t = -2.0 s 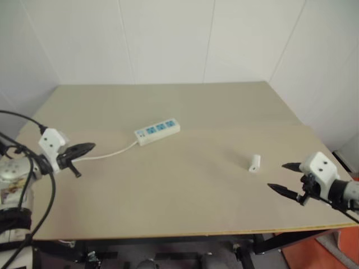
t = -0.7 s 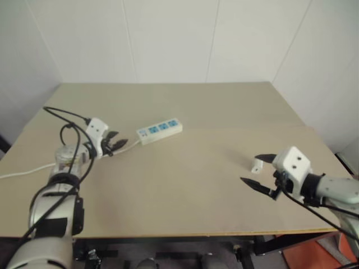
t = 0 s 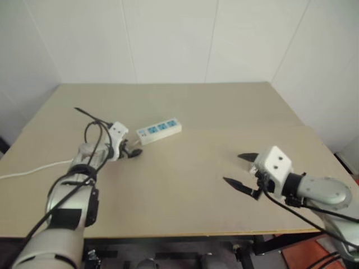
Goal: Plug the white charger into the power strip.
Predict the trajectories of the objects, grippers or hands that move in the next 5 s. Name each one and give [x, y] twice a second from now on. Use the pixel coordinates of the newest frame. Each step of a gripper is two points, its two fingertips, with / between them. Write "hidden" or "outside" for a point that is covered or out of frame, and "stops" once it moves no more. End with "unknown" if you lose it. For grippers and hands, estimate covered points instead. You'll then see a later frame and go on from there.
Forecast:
white power strip with blue sockets: [159, 131] [161, 136] [171, 148] [177, 161] [178, 161] [179, 161] [181, 161] [183, 162] [186, 165] [190, 175] [191, 177]
left gripper: [128, 140]/[142, 150] [136, 147]/[144, 152] [147, 160]/[149, 164] [153, 172]/[158, 184] [146, 158]/[154, 177] [151, 154]/[161, 172] [155, 156]/[164, 172] [158, 158]/[166, 173] [160, 161]/[168, 177] [164, 168]/[168, 185] [165, 169]/[169, 187]
right gripper: [237, 156]/[223, 178] [236, 159]/[221, 180] [233, 161]/[219, 181] [232, 160]/[218, 179] [233, 161]/[218, 181] [232, 162]/[218, 181] [234, 161]/[218, 180] [236, 160]/[219, 178] [241, 155]/[224, 173] [269, 179]/[263, 152] [261, 163]/[250, 164]

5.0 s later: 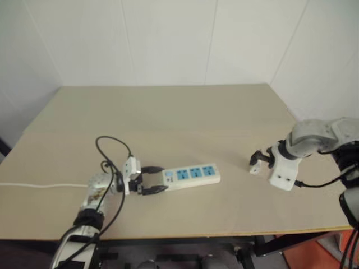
white charger: [256, 165] [256, 165] [256, 166] [238, 151] [236, 117] [205, 125] [187, 159] [181, 168] [176, 167] stops
left gripper: [165, 169]/[169, 187] [163, 169]/[167, 187] [162, 169]/[167, 187] [161, 170]/[165, 188] [161, 170]/[164, 188] [158, 169]/[160, 188] stops
right gripper: [261, 163]/[250, 164] [260, 164]/[243, 165] [259, 165]/[248, 168] [238, 156]/[230, 149] [233, 111]/[227, 122] [200, 119]/[197, 130] [183, 151]/[179, 163] [177, 161]/[173, 171] [173, 160]/[169, 170] stops

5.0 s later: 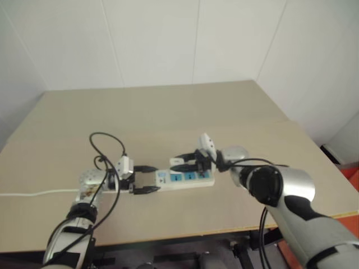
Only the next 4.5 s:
white power strip with blue sockets: [185, 178] [186, 179] [188, 182] [188, 183] [189, 183] [190, 182] stops
white charger: [177, 166] [178, 169] [179, 171] [179, 173] [180, 172] [181, 172] stops
left gripper: [159, 169]/[161, 188] [160, 170]/[163, 188] [163, 172]/[164, 191] [163, 173]/[163, 191] [160, 163]/[162, 183] [157, 153]/[160, 174] [132, 149]/[135, 173] [109, 160]/[111, 186] [125, 159]/[126, 183] [132, 157]/[132, 182]
right gripper: [174, 157]/[169, 169] [175, 161]/[172, 172] [176, 164]/[173, 175] [176, 165]/[173, 175] [177, 164]/[175, 178] [178, 163]/[177, 181] [211, 159]/[210, 182] [253, 164]/[255, 189] [262, 169]/[261, 194] [265, 170]/[261, 194]

